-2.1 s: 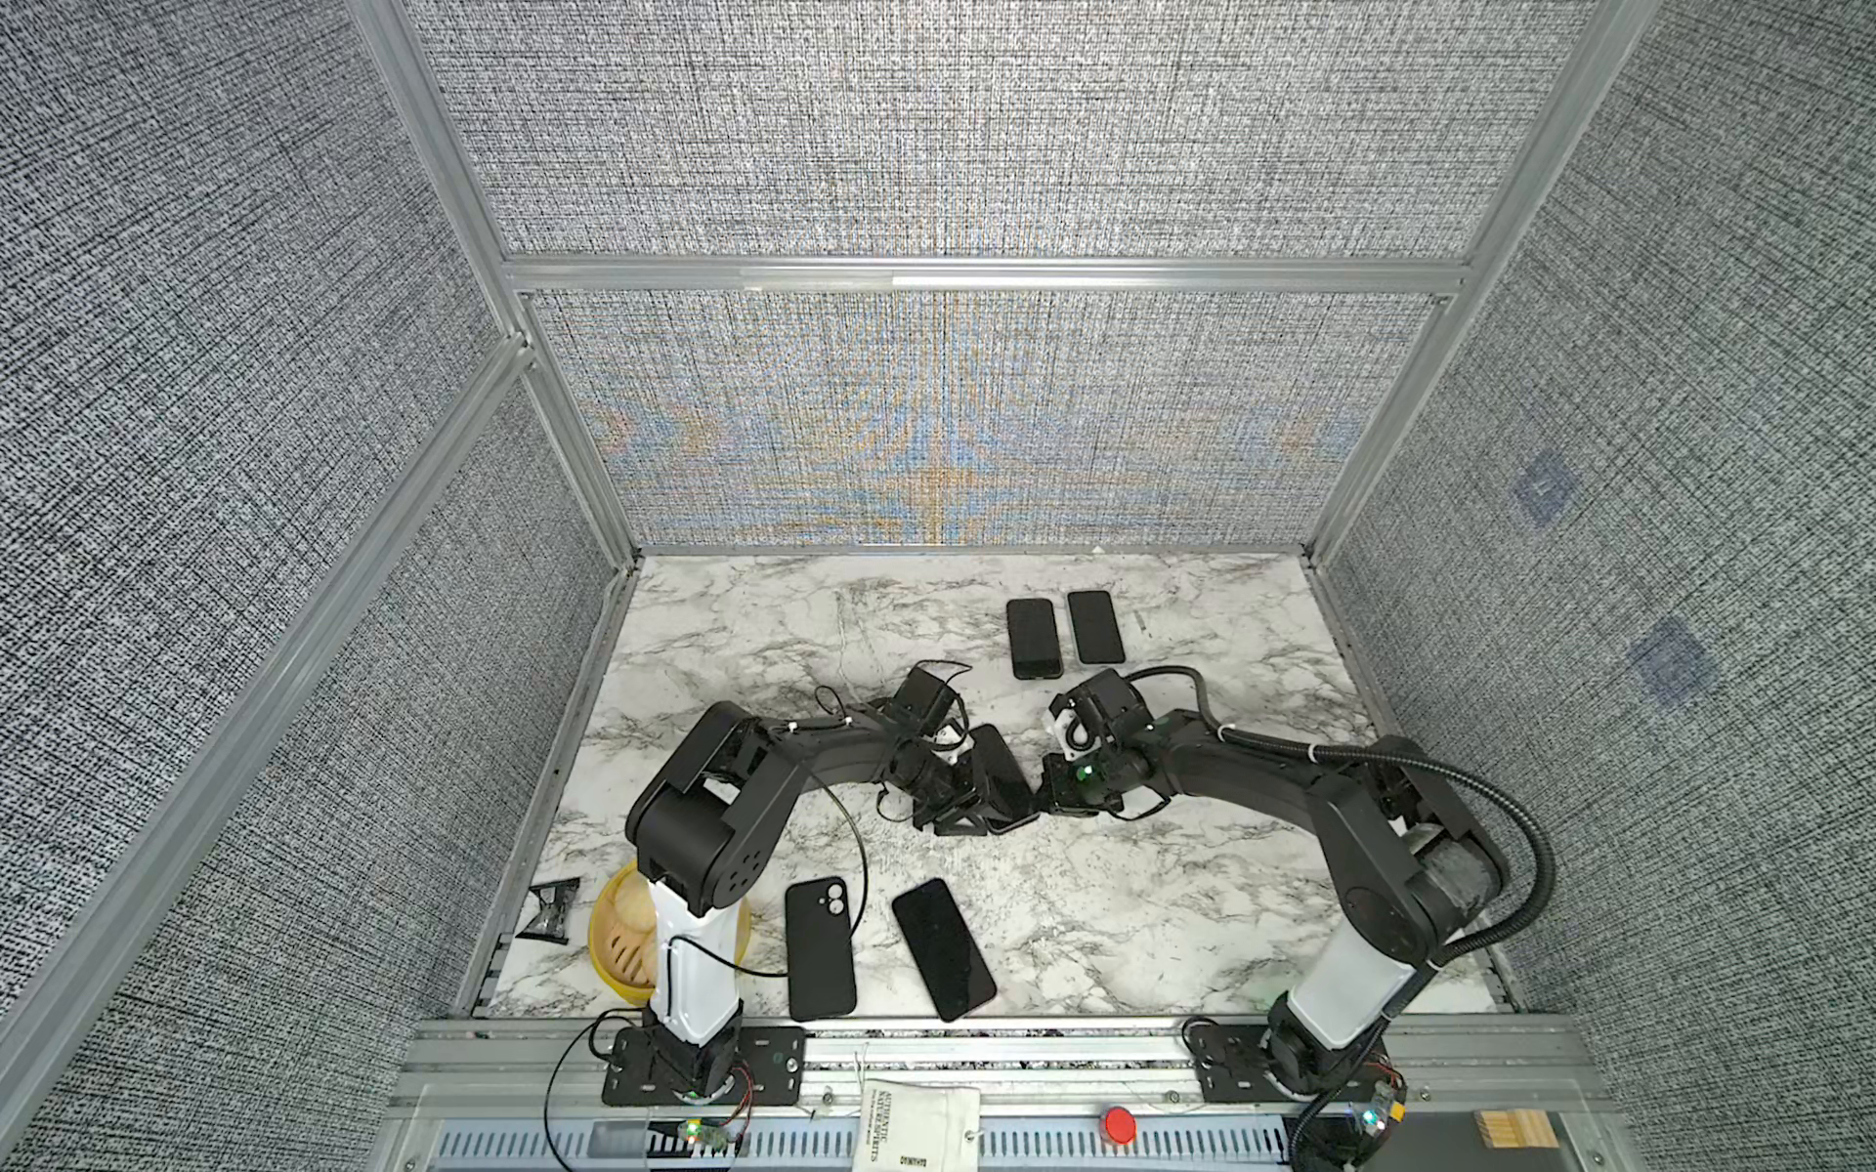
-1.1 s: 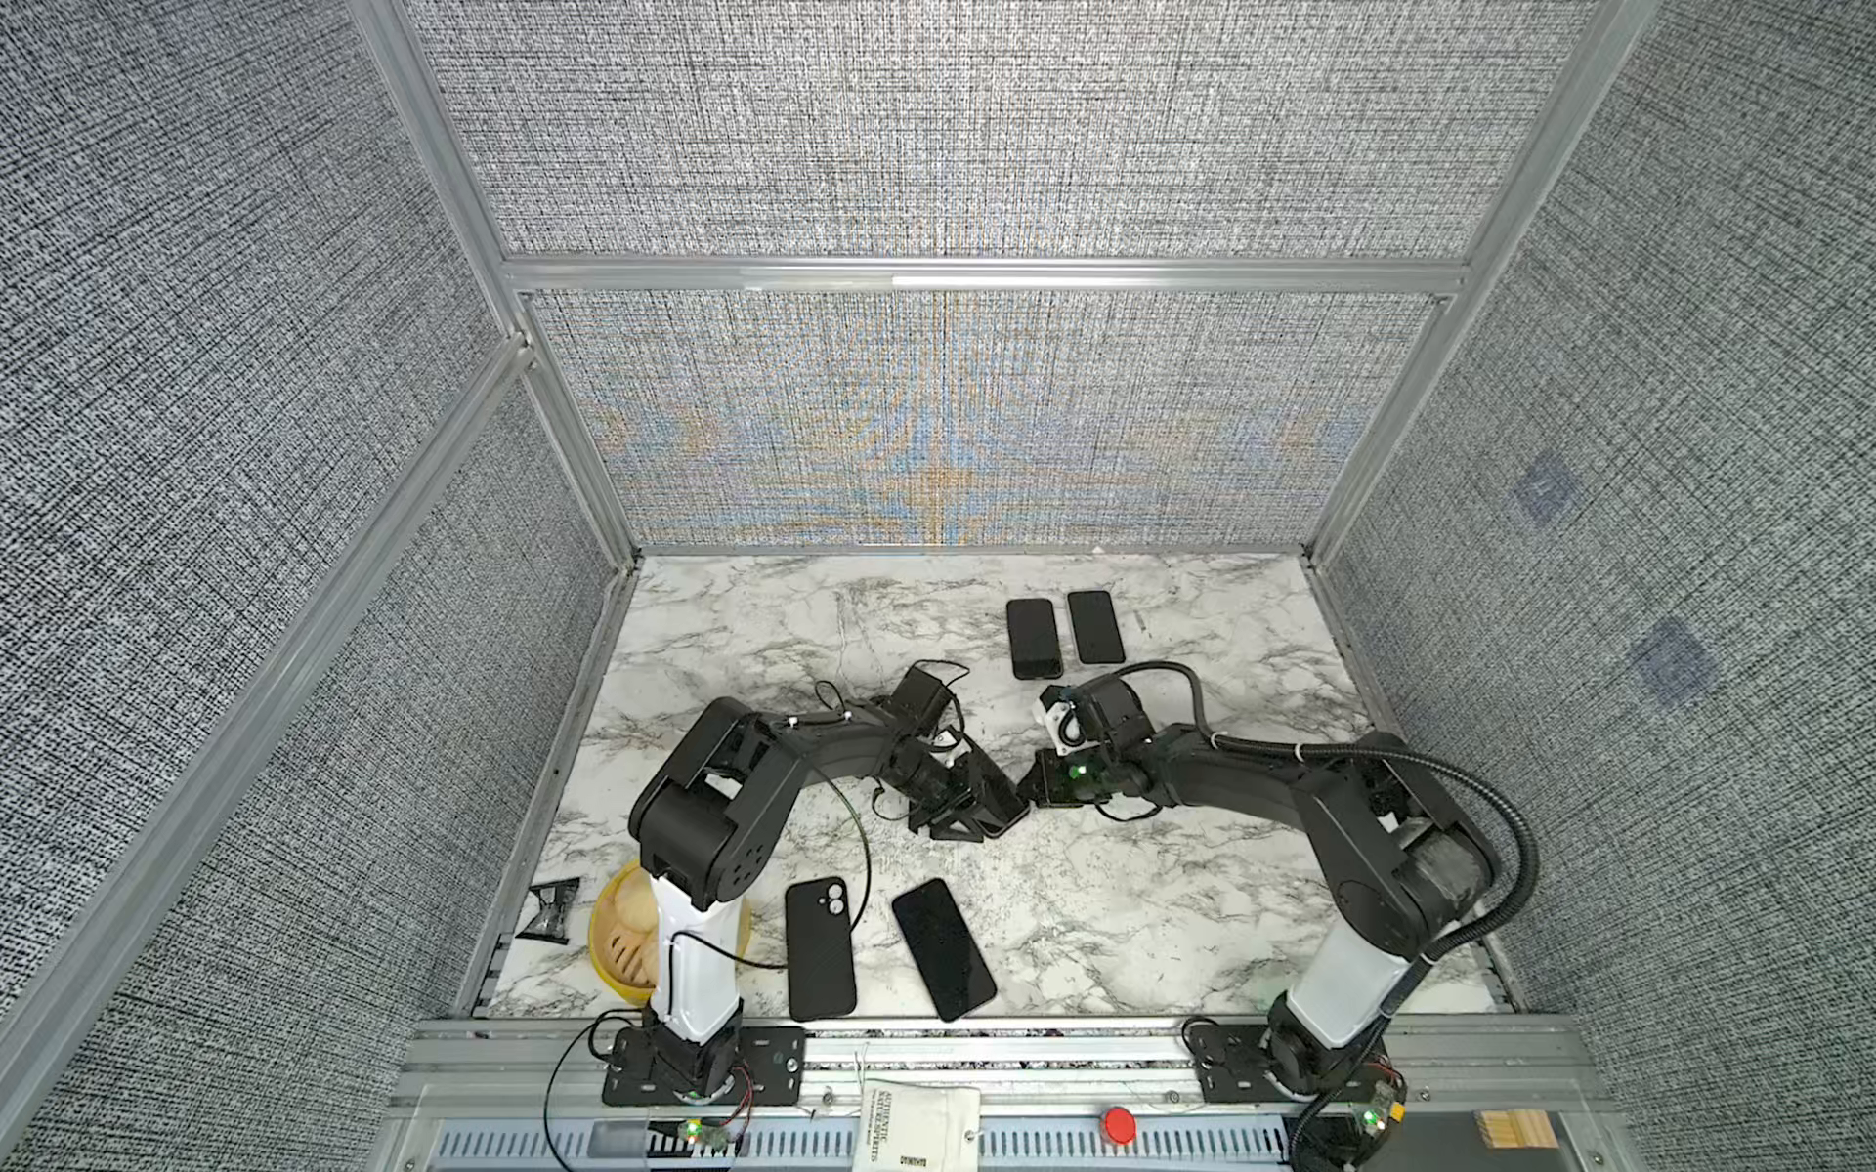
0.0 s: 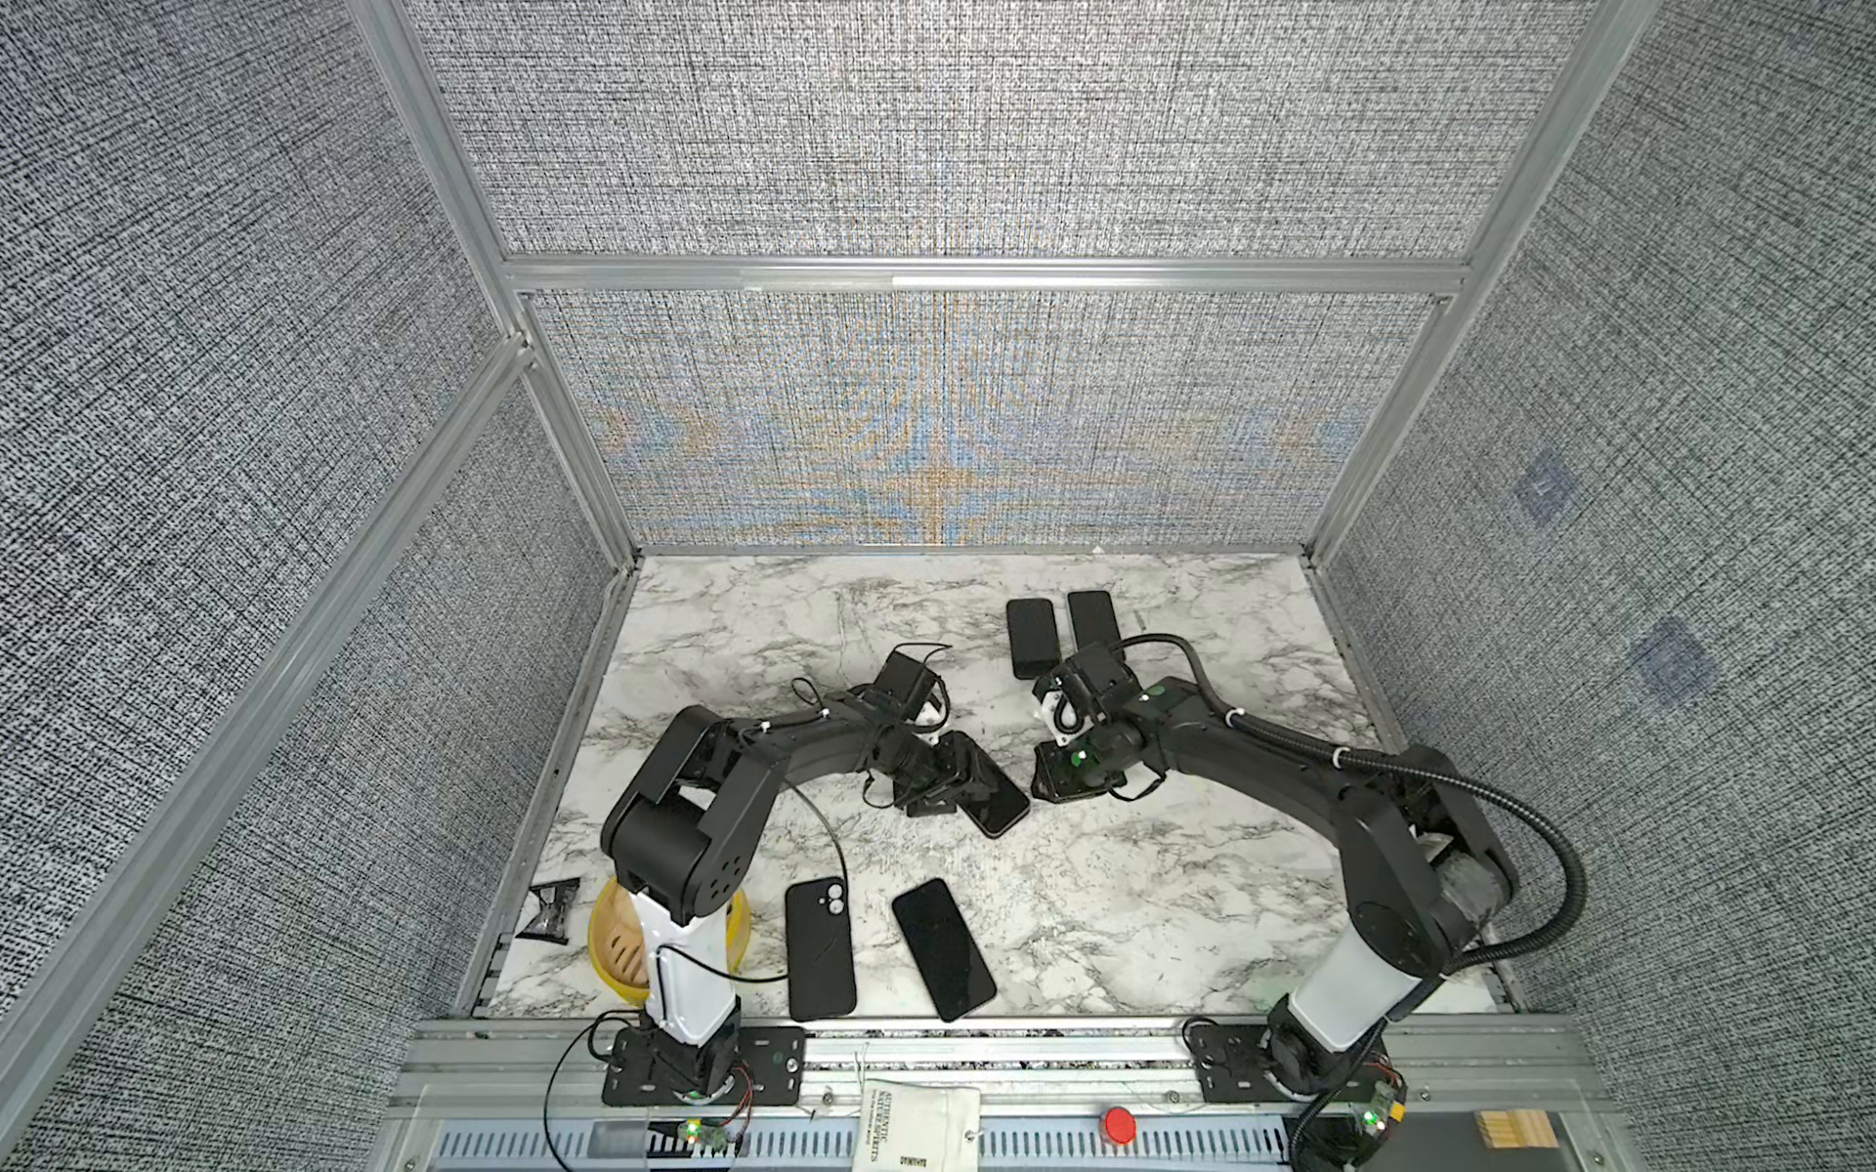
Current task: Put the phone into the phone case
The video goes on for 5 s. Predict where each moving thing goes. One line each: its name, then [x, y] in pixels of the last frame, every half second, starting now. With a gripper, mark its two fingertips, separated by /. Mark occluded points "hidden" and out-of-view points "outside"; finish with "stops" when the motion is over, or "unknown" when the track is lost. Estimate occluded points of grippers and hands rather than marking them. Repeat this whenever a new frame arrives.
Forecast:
robot's left gripper: [954, 809]/[992, 790] [957, 771]/[995, 753] [969, 804]/[995, 789] [979, 805]/[1002, 792] [979, 805]/[1000, 794] [981, 806]/[999, 795] [982, 807]/[999, 797] [971, 809]/[996, 797] [945, 762]/[1008, 752] [969, 759]/[1037, 750] [970, 778]/[1022, 772]
robot's right gripper: [1033, 792]/[1048, 789] [1041, 797]/[1058, 796] [1033, 788]/[1047, 790] [1032, 792]/[1042, 793] [1032, 798]/[1037, 798] [1032, 802]/[1036, 803] [1035, 807]/[1036, 807] [1026, 784]/[1032, 785] [1072, 783]/[1113, 785] stops

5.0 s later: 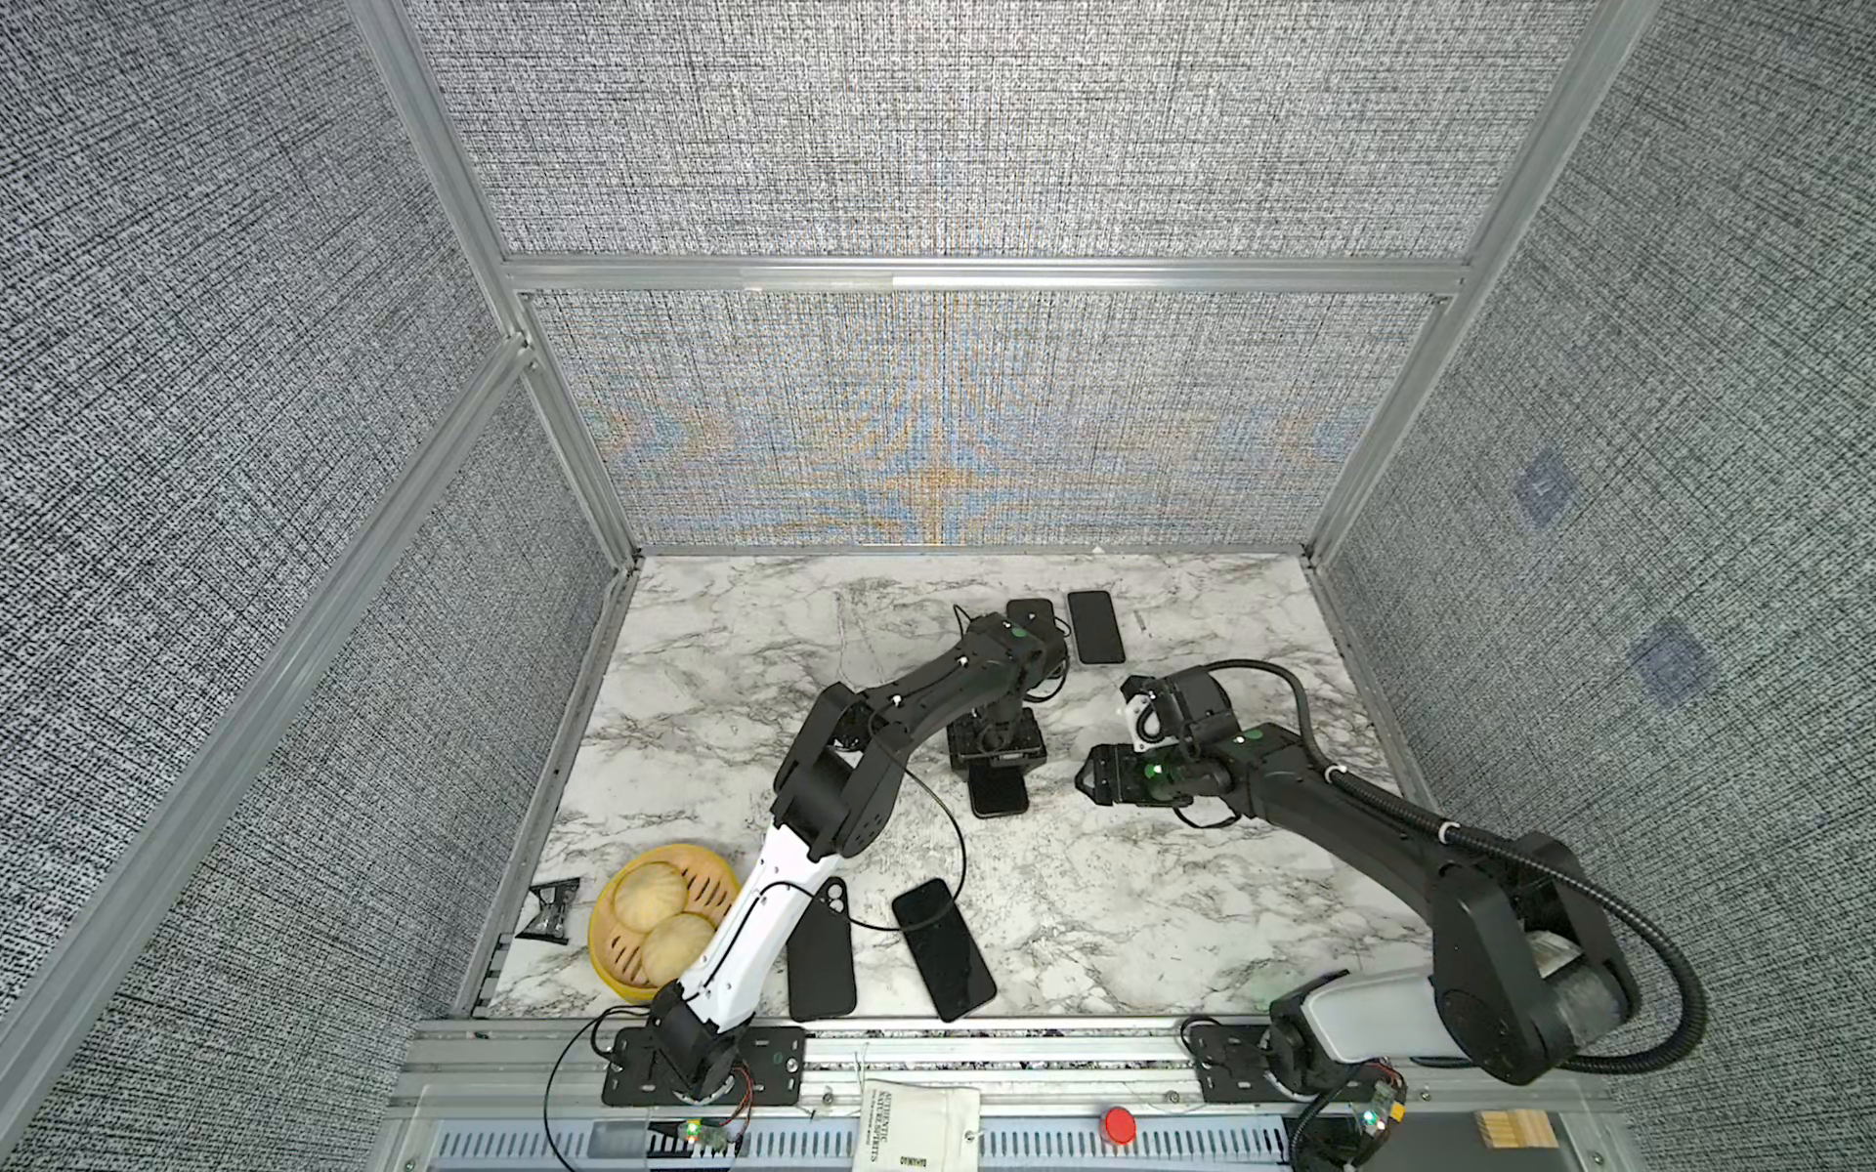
black smartphone: [997, 765] [971, 696] [957, 644] [964, 632] stops
black phone case: [997, 768] [971, 699] [957, 647] [964, 634] stops
black phone case: [821, 946] [821, 946] [821, 946] [821, 946] [821, 946] [821, 946] [821, 946] [821, 946] [821, 946] [843, 914] [877, 861]
robot's left gripper: [970, 778]/[1022, 772] [941, 706]/[987, 701] [932, 641]/[975, 637] [946, 645]/[988, 639] [949, 649]/[997, 639] [947, 650]/[999, 638] [901, 656]/[962, 643] [768, 727]/[828, 697] [741, 759]/[796, 718] stops
robot's right gripper: [1078, 782]/[1126, 783] [1074, 784]/[1121, 787] [1062, 773]/[1108, 777] [1058, 778]/[1104, 781] [1054, 781]/[1100, 783] [1057, 776]/[1104, 777] [1019, 807]/[1066, 794] [868, 874]/[900, 839] [837, 902]/[855, 875] [847, 879]/[848, 877] [881, 800]/[881, 799]

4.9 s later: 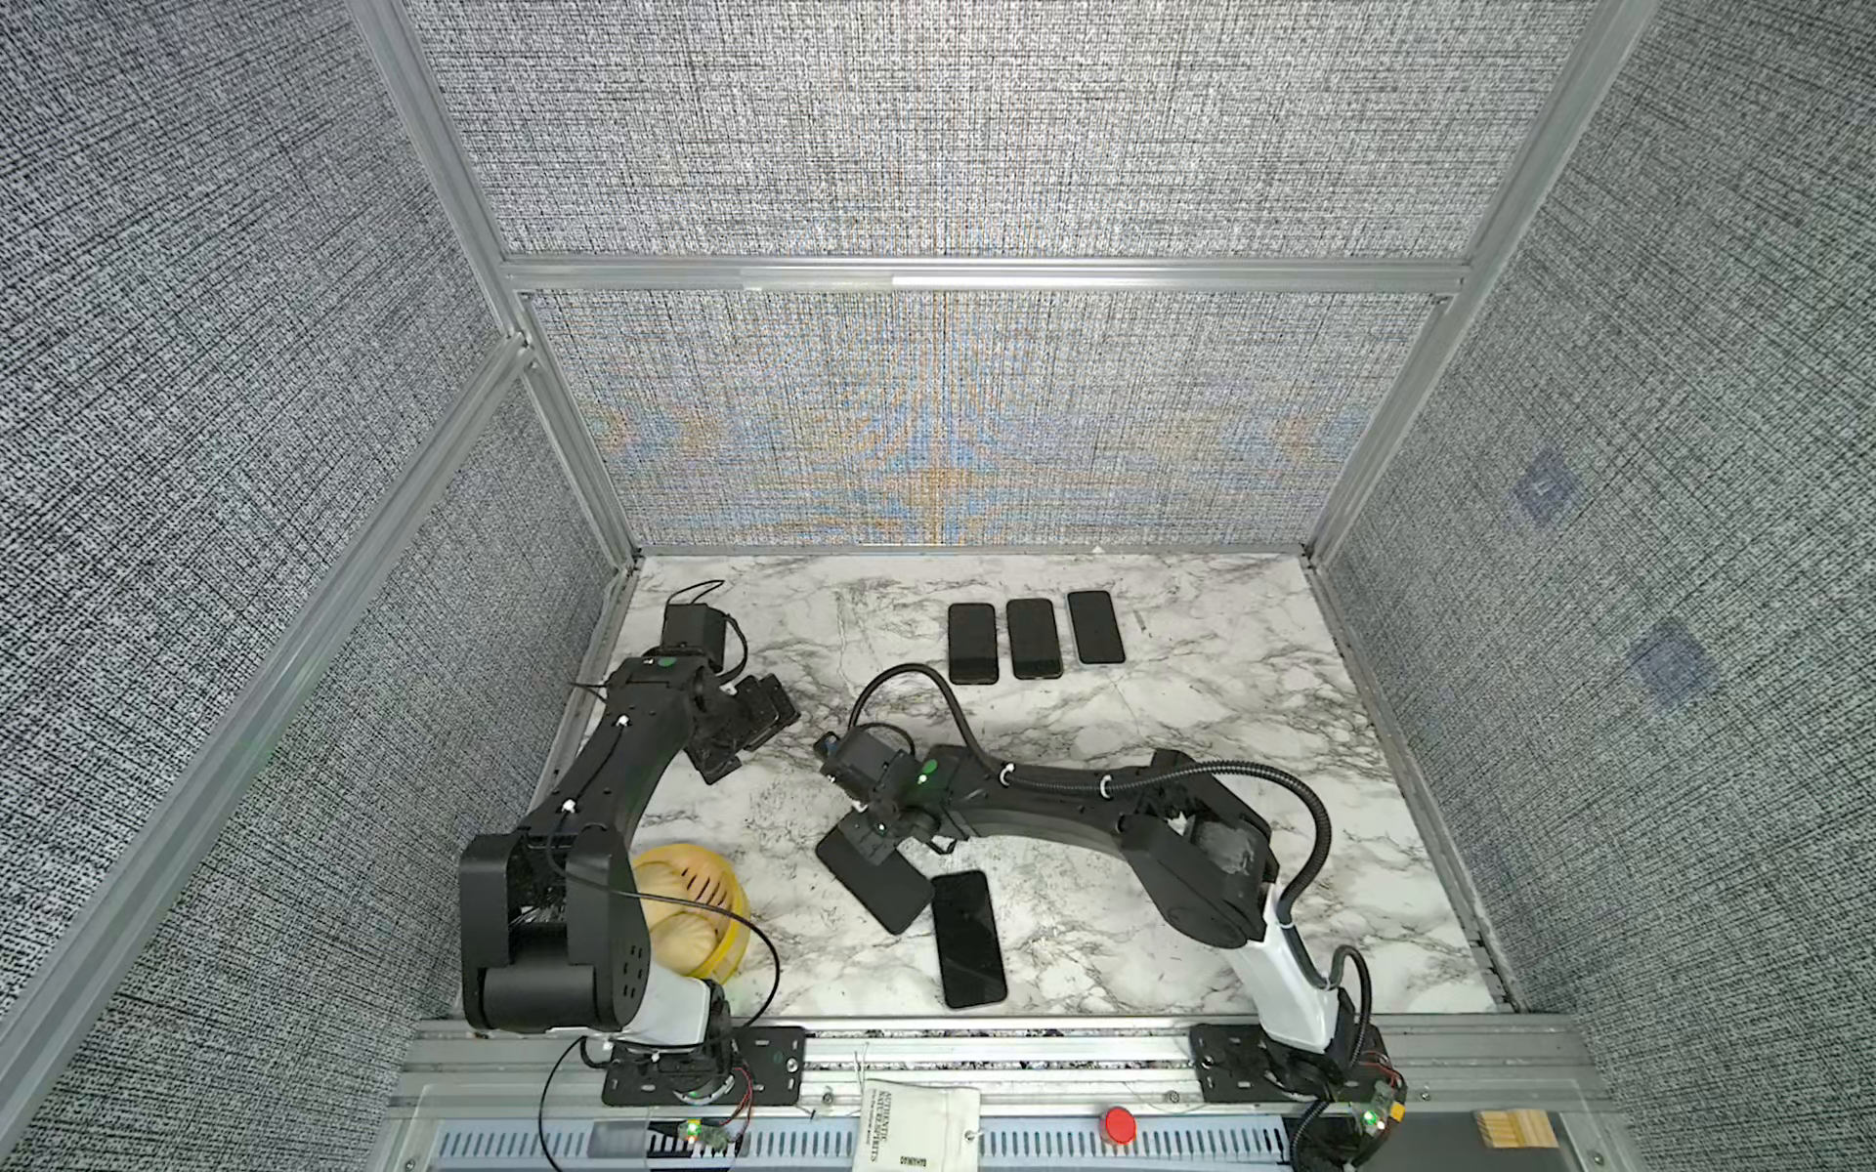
black smartphone: [967, 938] [967, 938] [967, 938] [967, 938] [967, 938] [985, 929] [1011, 879] [1002, 855] [996, 851] [991, 844] [994, 785]
black phone case: [873, 870] [892, 822] [900, 803] stops
robot's left gripper: [741, 759]/[793, 718] [770, 797]/[818, 754] [805, 798]/[853, 760] [807, 811]/[855, 773] [807, 814]/[856, 776] [817, 813]/[863, 775] [900, 817]/[935, 789] [946, 825]/[965, 809] [961, 816]/[965, 812] [961, 809]/[963, 807] [960, 756]/[962, 753]
robot's right gripper: [868, 817]/[869, 817] [894, 757]/[897, 755] [911, 773]/[946, 747] [949, 915]/[1015, 881] [933, 947]/[998, 914] [960, 931]/[1007, 902] [987, 882]/[1028, 851] [978, 860]/[1016, 829] [967, 858]/[1004, 826] [961, 850]/[1008, 809] [1016, 805]/[1062, 808]

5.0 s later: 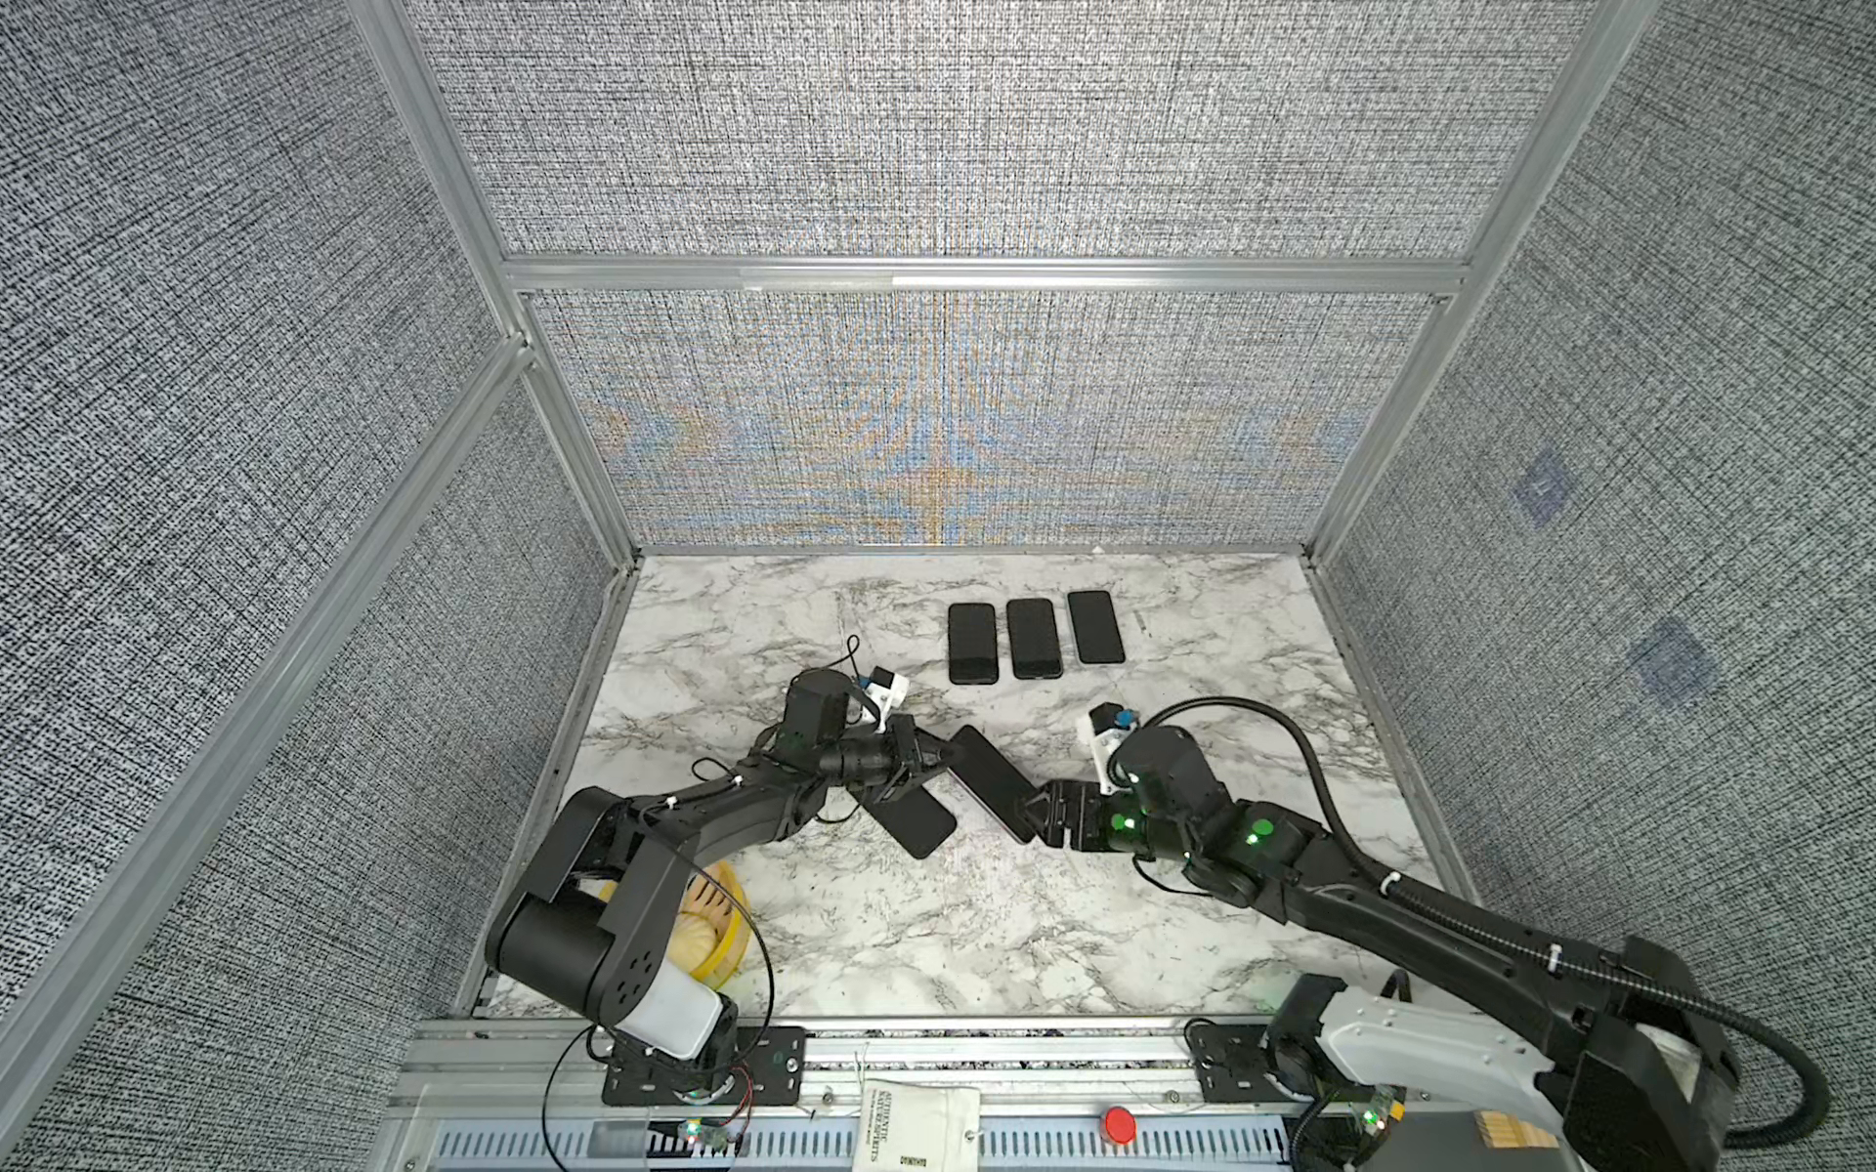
black smartphone: [994, 785] [997, 732] [999, 724] [1000, 719] [1002, 725] [1021, 762] [1023, 781] [1019, 795] [1008, 807] [994, 819] [981, 826]
black phone case: [900, 803] [900, 803] [900, 803] [900, 803] [900, 803] [900, 803] [921, 816] [948, 832] [962, 838] stops
robot's left gripper: [960, 756]/[962, 753] [952, 718]/[953, 715] [953, 701]/[953, 698] [952, 705]/[952, 702] [944, 721]/[947, 701] [849, 732]/[892, 697] [845, 774]/[890, 743] [877, 807]/[918, 781] [908, 845]/[949, 818] [894, 825]/[935, 798] [909, 823]/[943, 799]
robot's right gripper: [1016, 805]/[1062, 808] [1021, 766]/[1044, 789] [1030, 746]/[1039, 761] [1032, 732]/[1037, 739] [1039, 731]/[1040, 733] [1068, 765]/[1070, 767] [1054, 785]/[1056, 786] [1054, 789]/[1056, 790] [1053, 806]/[1056, 808] [1025, 815]/[1027, 817] [1020, 822]/[1022, 824]

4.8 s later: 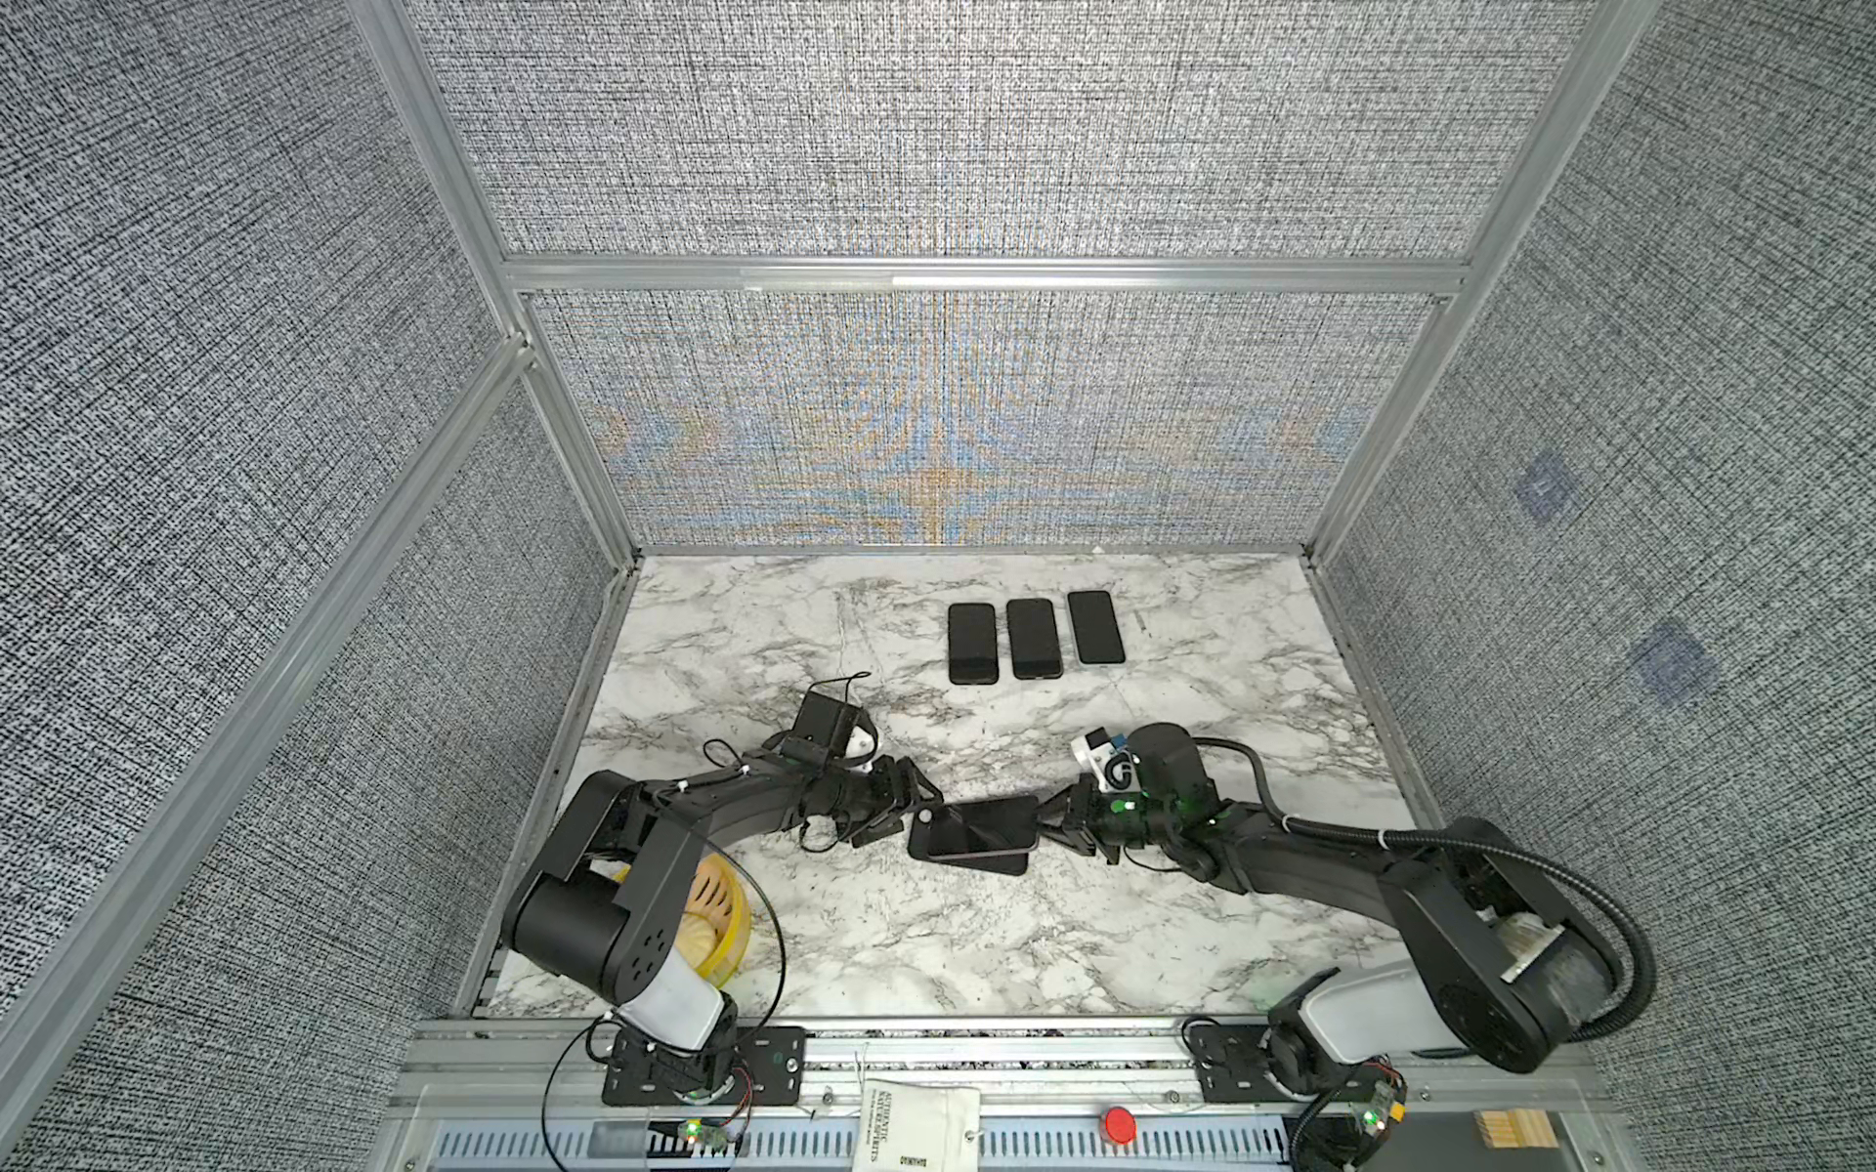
robot's left gripper: [904, 825]/[940, 799] [913, 823]/[945, 800] [913, 825]/[944, 802] [912, 828]/[943, 805] [916, 833]/[947, 815] [924, 836]/[944, 824] [904, 847]/[927, 838] [904, 865]/[927, 855] [914, 861]/[929, 855] stops

